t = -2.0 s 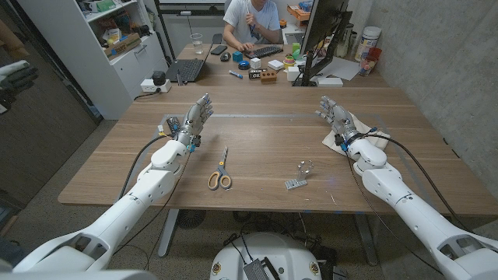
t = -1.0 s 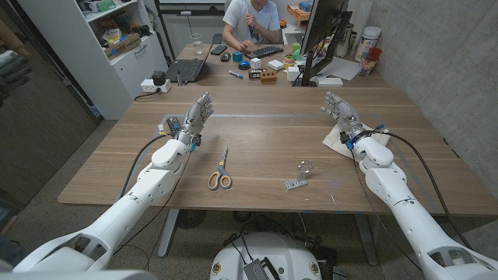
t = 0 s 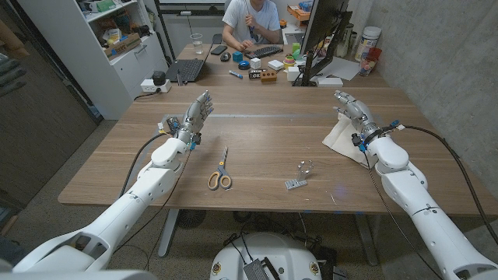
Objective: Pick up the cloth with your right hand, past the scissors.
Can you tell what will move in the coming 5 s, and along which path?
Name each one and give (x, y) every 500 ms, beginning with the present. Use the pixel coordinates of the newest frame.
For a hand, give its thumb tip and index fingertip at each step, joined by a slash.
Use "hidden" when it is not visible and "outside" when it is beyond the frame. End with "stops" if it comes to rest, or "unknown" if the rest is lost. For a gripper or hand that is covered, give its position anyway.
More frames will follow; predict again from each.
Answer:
right robot hand: (334, 107)/(336, 91) (342, 109)/(342, 92) (340, 116)/(343, 98) (338, 122)/(343, 104) (337, 129)/(345, 107) (338, 136)/(348, 110) (344, 142)/(351, 114) (347, 148)/(352, 120) (349, 152)/(355, 123) (350, 155)/(356, 127) (349, 158)/(355, 131)

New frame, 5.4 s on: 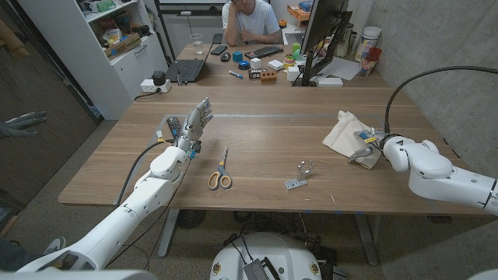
right robot hand: (349, 160)/(355, 134) (349, 159)/(356, 135) (348, 156)/(352, 137) (352, 153)/(354, 137) (357, 150)/(357, 137) (361, 147)/(359, 137) (362, 145)/(358, 136) (362, 144)/(358, 135) (363, 140)/(358, 131) (365, 133)/(360, 124) (367, 125)/(362, 116)

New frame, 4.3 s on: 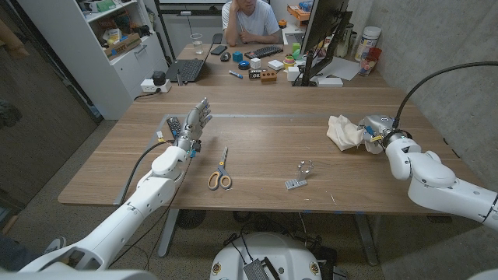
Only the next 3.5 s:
cream cloth: (353, 135) (353, 135) (355, 133) (361, 122) (368, 110) (372, 99) (376, 86) (377, 81)
right robot hand: (364, 137)/(360, 128) (366, 128)/(362, 119) (369, 120)/(363, 111) (376, 107)/(370, 98) (384, 95)/(377, 86) (390, 82)/(383, 73) (397, 68)/(389, 58) (399, 63)/(392, 52)

